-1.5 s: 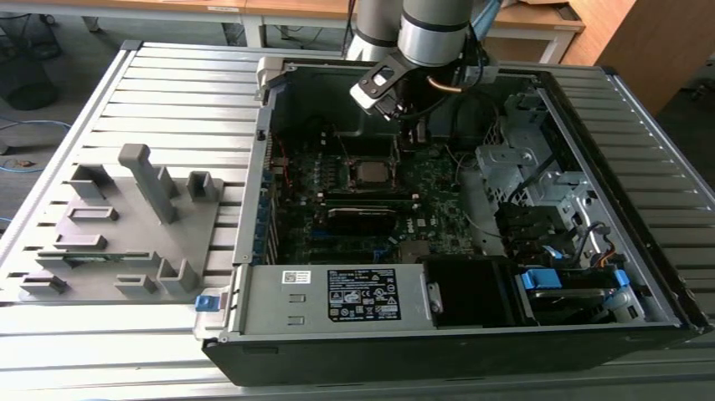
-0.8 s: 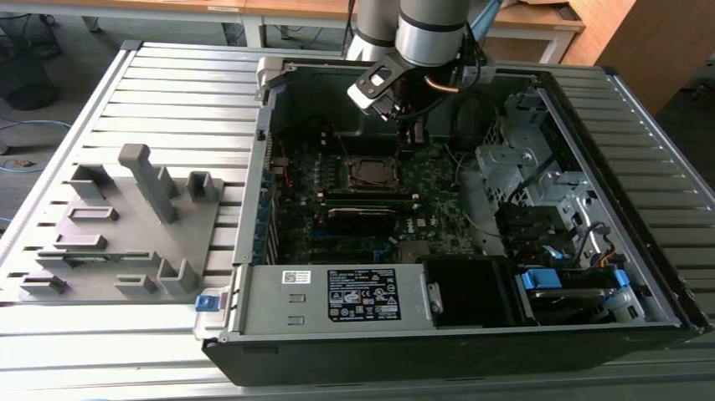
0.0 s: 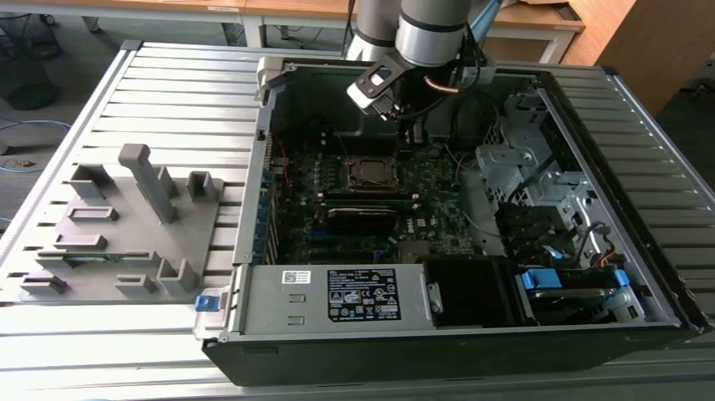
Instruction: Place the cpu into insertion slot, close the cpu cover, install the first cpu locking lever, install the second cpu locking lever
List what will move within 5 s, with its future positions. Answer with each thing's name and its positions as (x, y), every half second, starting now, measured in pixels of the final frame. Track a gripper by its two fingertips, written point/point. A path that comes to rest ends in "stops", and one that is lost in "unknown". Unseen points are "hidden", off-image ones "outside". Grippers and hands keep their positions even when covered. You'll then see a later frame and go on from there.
cpu locking lever: (398, 144) (396, 144) (393, 145) (390, 145) (384, 146) (379, 149) (376, 150) stops
gripper: (405, 157)/(405, 156) (402, 157)/(402, 157) (402, 157)/(402, 157) (397, 158)/(397, 158) (391, 160)/(391, 159) (386, 161)/(386, 161) stops

